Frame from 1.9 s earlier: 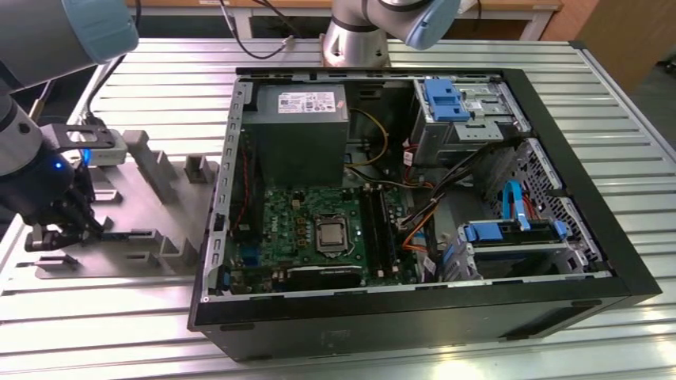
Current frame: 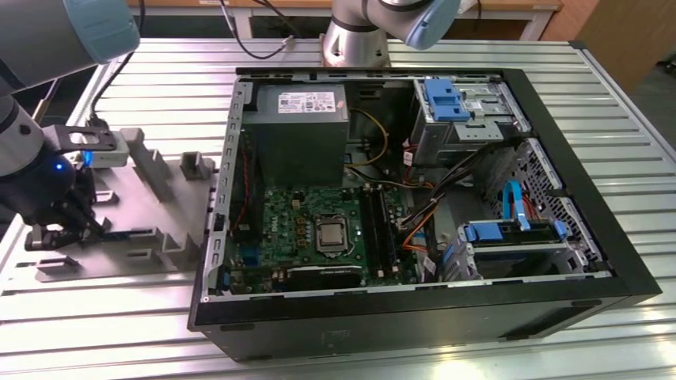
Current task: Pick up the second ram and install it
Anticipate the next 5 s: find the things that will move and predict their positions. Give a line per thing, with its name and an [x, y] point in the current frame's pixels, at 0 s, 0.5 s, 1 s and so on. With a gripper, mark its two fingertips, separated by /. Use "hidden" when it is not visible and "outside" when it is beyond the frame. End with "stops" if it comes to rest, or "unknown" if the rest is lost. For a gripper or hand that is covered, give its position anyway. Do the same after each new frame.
blue RAM stick: [110, 236] [109, 236] [108, 236] [108, 235] [108, 235] [108, 235] [105, 234] [101, 231] [97, 227] [92, 222] [88, 217]
gripper: [105, 246]/[105, 247] [105, 246]/[105, 247] [105, 245]/[104, 246] [104, 245]/[104, 246] [104, 244]/[104, 246] [104, 244]/[104, 246] [103, 244]/[103, 245] [100, 241]/[100, 242] [96, 237]/[95, 238] [90, 232]/[90, 233] [86, 227]/[85, 228]

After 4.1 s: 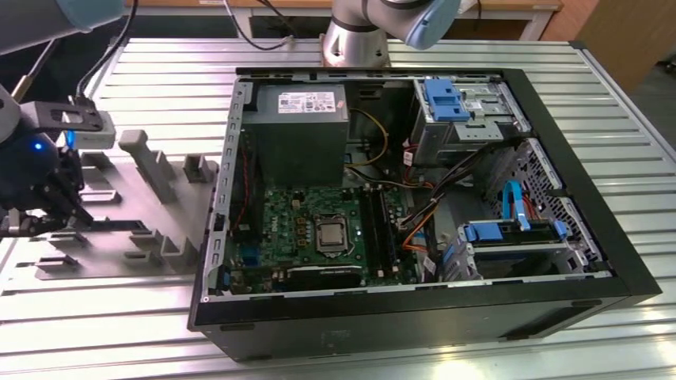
blue RAM stick: [96, 226] [91, 221] [86, 215] [76, 206] [66, 197] [59, 191] [58, 189] [53, 185] [47, 179] [41, 172] [35, 166]
gripper: [95, 236]/[94, 237] [89, 231]/[89, 232] [85, 226]/[84, 227] [75, 217]/[75, 218] [66, 208]/[65, 209] [60, 203]/[59, 204] [58, 201]/[57, 202] [58, 201]/[57, 202] [56, 199]/[55, 200] [49, 192]/[48, 193] [40, 184]/[39, 185]

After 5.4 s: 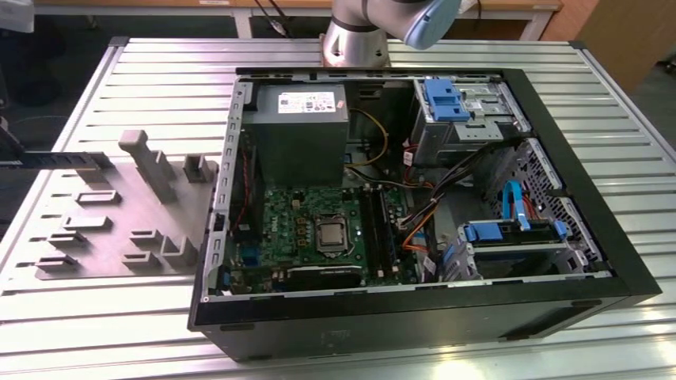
blue RAM stick: [30, 160] [19, 152] [12, 146] [10, 145] [8, 144] [10, 143] [16, 142] [24, 142] [33, 142] [42, 142] [52, 142]
gripper: [31, 176]/[30, 177] [22, 167]/[21, 168] [15, 161]/[14, 162] [12, 158]/[11, 160] [12, 158]/[11, 160] [15, 158]/[14, 159] [21, 158]/[20, 159] [27, 158]/[27, 159] [36, 157]/[35, 159] [46, 157]/[45, 158] [56, 157]/[55, 158]

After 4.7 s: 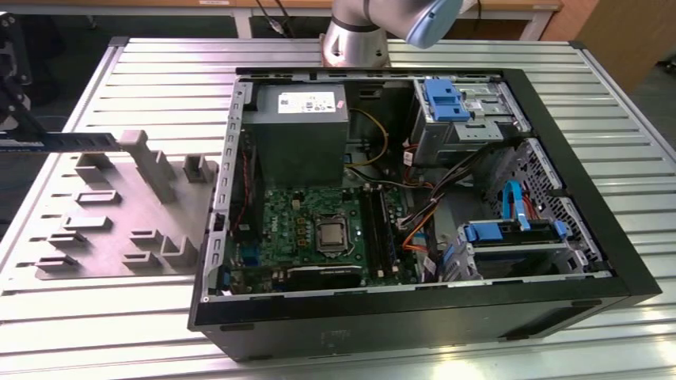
blue RAM stick: [45, 142] [57, 142] [69, 141] [81, 141] [92, 141] [103, 140] [114, 140] [128, 140] [144, 139] [157, 139] [171, 139]
gripper: [50, 157]/[49, 158] [61, 157]/[60, 158] [72, 156]/[71, 158] [83, 156]/[83, 157] [95, 155]/[94, 157] [105, 155]/[104, 156] [116, 155]/[116, 156] [129, 154]/[129, 156] [143, 154]/[142, 155] [157, 154]/[157, 155] [171, 153]/[171, 154]

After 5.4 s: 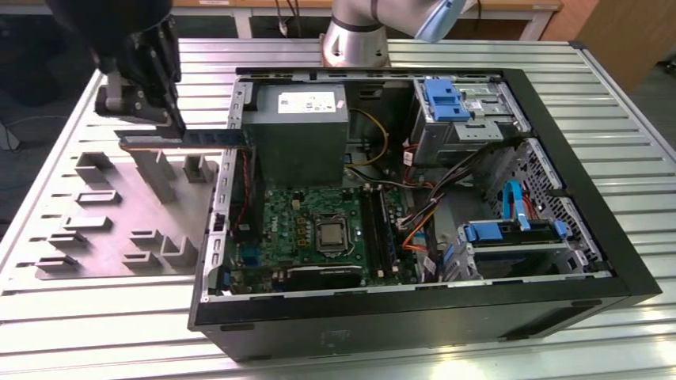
blue RAM stick: [183, 138] [199, 138] [215, 138] [236, 137] [251, 137] [265, 136] [278, 136] [292, 136] [305, 136] [316, 136] [328, 135]
gripper: [183, 153]/[182, 154] [198, 152]/[197, 154] [213, 152]/[212, 153] [229, 152]/[229, 153] [244, 151]/[244, 152] [258, 151]/[258, 152] [270, 150]/[269, 152] [282, 150]/[282, 151] [295, 150]/[295, 151] [309, 149]/[309, 150] [323, 149]/[323, 150]

